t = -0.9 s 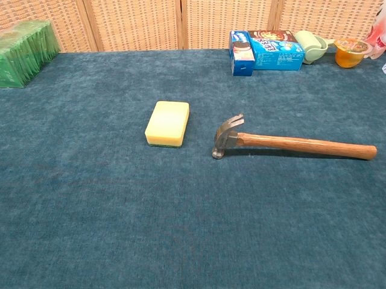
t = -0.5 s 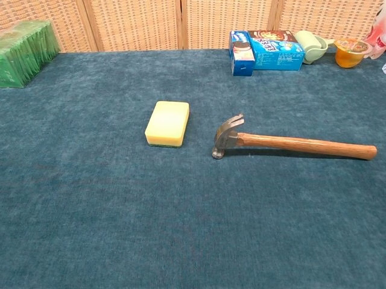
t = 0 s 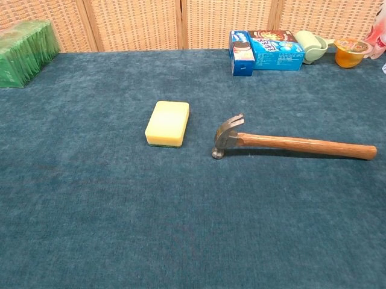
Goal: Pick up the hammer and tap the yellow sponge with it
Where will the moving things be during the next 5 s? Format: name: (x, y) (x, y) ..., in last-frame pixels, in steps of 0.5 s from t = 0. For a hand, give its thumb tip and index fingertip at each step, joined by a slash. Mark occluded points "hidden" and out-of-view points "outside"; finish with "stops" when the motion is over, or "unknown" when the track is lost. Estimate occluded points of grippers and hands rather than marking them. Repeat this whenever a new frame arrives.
claw hammer with wooden handle: (288, 143) (288, 143) (288, 143) (288, 143) (285, 143) (273, 113) (245, 81) (224, 92) (218, 116) (209, 91) (213, 72)
five-fingered robot hand: outside (352, 151)/(318, 106) (306, 155)/(283, 126) (295, 159)/(279, 136) (275, 154)/(280, 137) (260, 125)/(270, 107) (226, 92)/(244, 73) (205, 101)/(222, 84) (199, 125)/(211, 108) (188, 99)/(203, 83) (194, 80)/(214, 66)

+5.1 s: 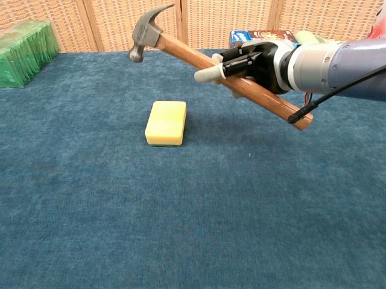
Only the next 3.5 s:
claw hammer with wooden handle: (214, 68) (218, 54) (231, 91) (253, 97) (258, 78) (289, 104) (303, 126) (306, 142)
five-fingered robot hand: (195, 76)/(216, 63) (202, 62)/(221, 50) (213, 100)/(226, 84) (234, 107)/(245, 90) (237, 88)/(252, 70) (272, 116)/(283, 97) (288, 122)/(278, 89) (311, 100)/(298, 68)

